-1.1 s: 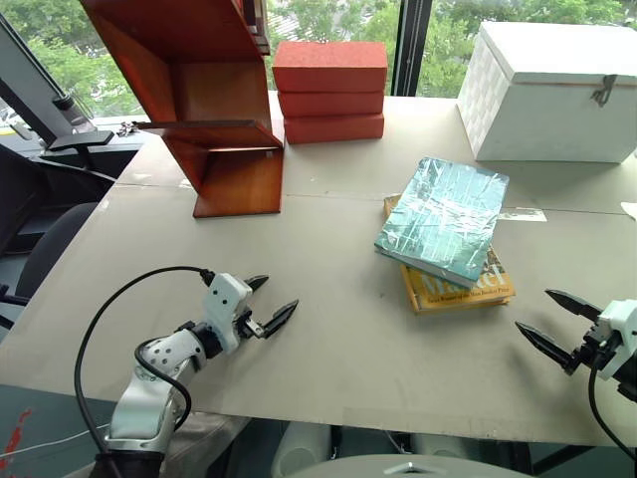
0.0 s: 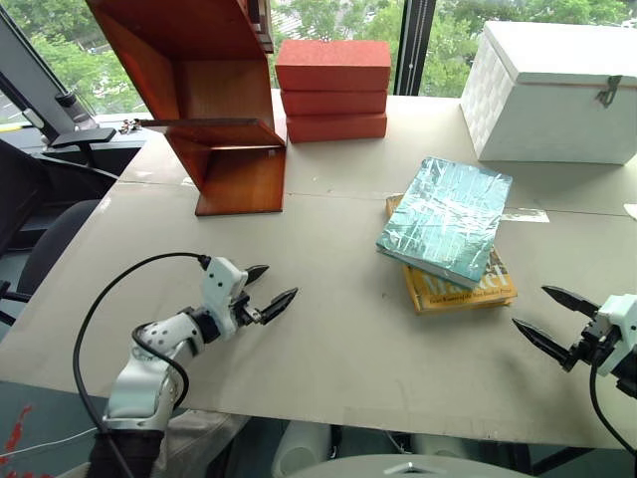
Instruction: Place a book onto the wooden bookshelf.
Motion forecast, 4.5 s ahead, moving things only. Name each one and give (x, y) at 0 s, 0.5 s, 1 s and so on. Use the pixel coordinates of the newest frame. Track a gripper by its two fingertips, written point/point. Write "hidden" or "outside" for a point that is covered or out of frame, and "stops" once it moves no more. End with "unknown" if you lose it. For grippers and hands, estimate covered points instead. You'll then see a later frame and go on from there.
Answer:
teal plastic-wrapped book: (448, 219) (450, 218) (450, 218) (454, 216) (464, 184) (459, 61) (333, 65) (258, 82) (215, 98) (208, 102)
left gripper: (269, 266)/(298, 288) (318, 255)/(339, 263) (373, 249)/(387, 242) (406, 243)/(413, 228) (399, 208)/(402, 200) (362, 96)/(366, 94) (255, 70)/(259, 77) (181, 85)/(187, 93) (129, 86)/(150, 122) (115, 103)/(162, 158)
right gripper: (512, 318)/(541, 286) (517, 311)/(549, 274) (524, 303)/(559, 260) (525, 296)/(561, 250) (528, 284)/(565, 238) (543, 235)/(580, 192) (537, 206)/(564, 162) (527, 195)/(546, 149) (520, 187)/(538, 141) (512, 198)/(531, 156)

